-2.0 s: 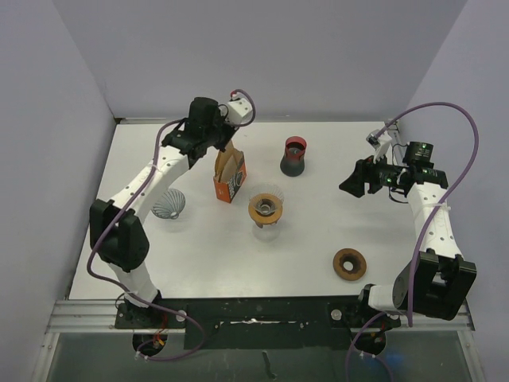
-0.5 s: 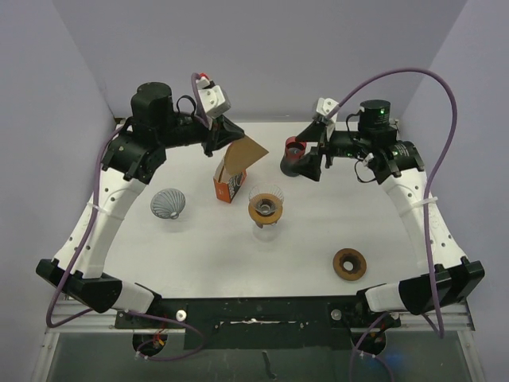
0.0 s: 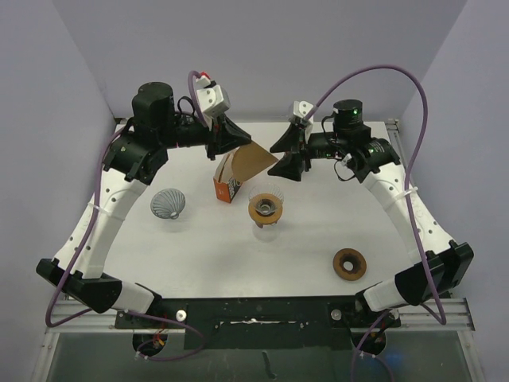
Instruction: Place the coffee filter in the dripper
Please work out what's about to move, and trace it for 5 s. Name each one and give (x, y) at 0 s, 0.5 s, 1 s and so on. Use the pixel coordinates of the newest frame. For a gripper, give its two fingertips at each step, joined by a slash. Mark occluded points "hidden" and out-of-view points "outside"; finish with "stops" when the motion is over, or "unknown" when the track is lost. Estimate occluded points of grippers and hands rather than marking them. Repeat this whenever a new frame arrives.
brown paper coffee filter: (252, 161) (259, 162) (266, 162) (273, 163) (274, 163) stops
robot's left gripper: (251, 138)/(251, 138) (253, 141)/(253, 141) (253, 140)/(254, 142) (247, 144)/(252, 160) (247, 151)/(252, 167) (250, 153)/(254, 170) (250, 155)/(254, 172) (254, 159)/(257, 176) (255, 162)/(257, 179) (258, 163)/(261, 180) (259, 164)/(261, 178)
robot's right gripper: (267, 170)/(269, 152) (264, 168)/(264, 161) (266, 170)/(266, 170) (285, 168)/(285, 168) (288, 169)/(288, 169) (288, 167)/(288, 167) (288, 166)/(288, 166) (287, 166)/(287, 166) (288, 164)/(288, 164) (287, 166)/(287, 166) (287, 169)/(287, 169)

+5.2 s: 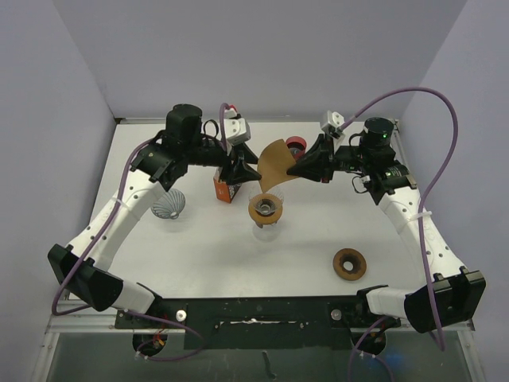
robot's left gripper: (259, 162)/(261, 174) (258, 163)/(260, 173) (255, 162)/(257, 171) (251, 157)/(253, 169) (247, 157)/(250, 170) (252, 162)/(254, 175) (253, 163)/(255, 176) (255, 164)/(257, 177) (262, 164)/(263, 174) (269, 165)/(269, 165) (266, 165)/(266, 165)

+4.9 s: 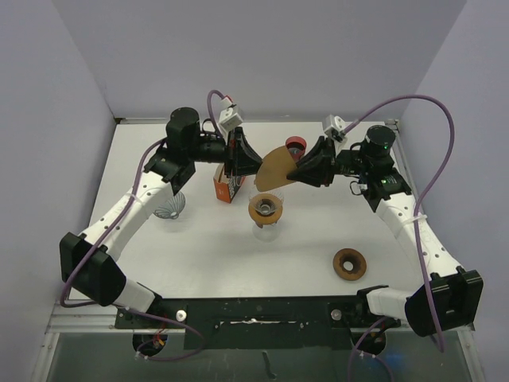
brown paper coffee filter: (275, 169) (258, 151) (248, 140) (253, 143) (254, 144) (255, 144) (255, 143) (258, 141) (259, 142) (260, 145) (260, 147)
robot's left gripper: (269, 168)/(269, 168) (256, 154)/(256, 154) (244, 137)/(244, 137) (251, 142)/(251, 142) (252, 142)/(252, 142) (253, 143)/(253, 143) (250, 142)/(250, 142) (250, 134)/(250, 134) (253, 139)/(253, 139) stops
robot's right gripper: (287, 174)/(287, 172) (290, 169)/(297, 150) (273, 145)/(288, 129) (259, 142)/(276, 129) (259, 140)/(276, 131) (259, 139)/(276, 131) (264, 137)/(282, 130) (262, 140)/(281, 132) (268, 139)/(288, 131) (264, 143)/(284, 134) (263, 144)/(284, 133)

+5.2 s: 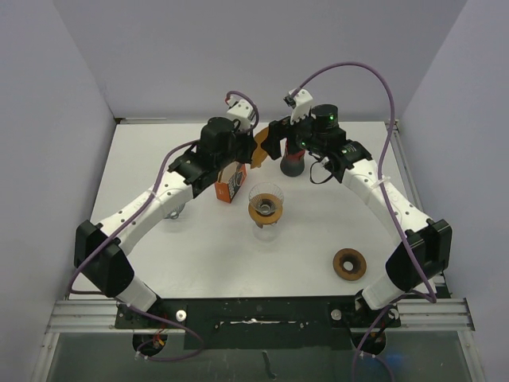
brown paper coffee filter: (260, 147) (259, 146) (259, 146) (262, 146) (265, 149) (263, 150) (261, 150) (258, 152) (251, 169) (252, 185) (265, 188)
robot's left gripper: (255, 143)/(255, 143) (254, 145)/(254, 145) (255, 145)/(255, 145) (256, 143)/(256, 143) (259, 145)/(259, 145) (254, 143)/(254, 143) (250, 141)/(250, 141) (243, 140)/(243, 140) (241, 161)/(241, 161) (252, 180)/(252, 180) (262, 185)/(262, 185)
robot's right gripper: (262, 144)/(284, 133) (261, 145)/(282, 135) (261, 145)/(282, 136) (269, 143)/(288, 135) (272, 142)/(292, 133) (275, 144)/(295, 134) (269, 145)/(292, 134) (276, 150)/(293, 136) (286, 174)/(297, 145) (300, 194)/(308, 163) (308, 200)/(317, 171)

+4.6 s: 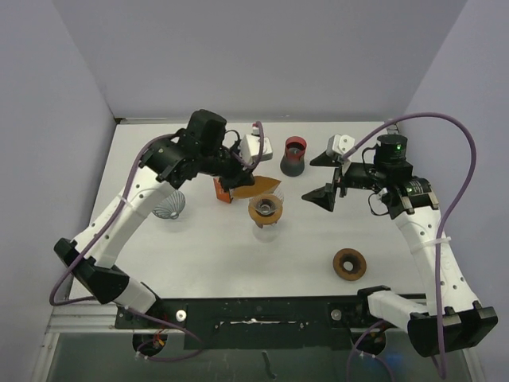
brown paper coffee filter: (256, 187) (266, 189) (268, 190) stops
robot's left gripper: (254, 182)/(254, 182) (263, 185)/(263, 185) (266, 185)/(266, 187) (260, 178)/(265, 191) (245, 175)/(253, 189) (246, 179)/(255, 192) (244, 185)/(255, 196) stops
robot's right gripper: (302, 194)/(310, 163) (308, 201)/(317, 172) (308, 203)/(318, 175) (306, 199)/(316, 173) (292, 190)/(305, 172) (286, 182)/(300, 169) (281, 185)/(295, 173) (279, 186)/(292, 175) (278, 187)/(290, 177) stops

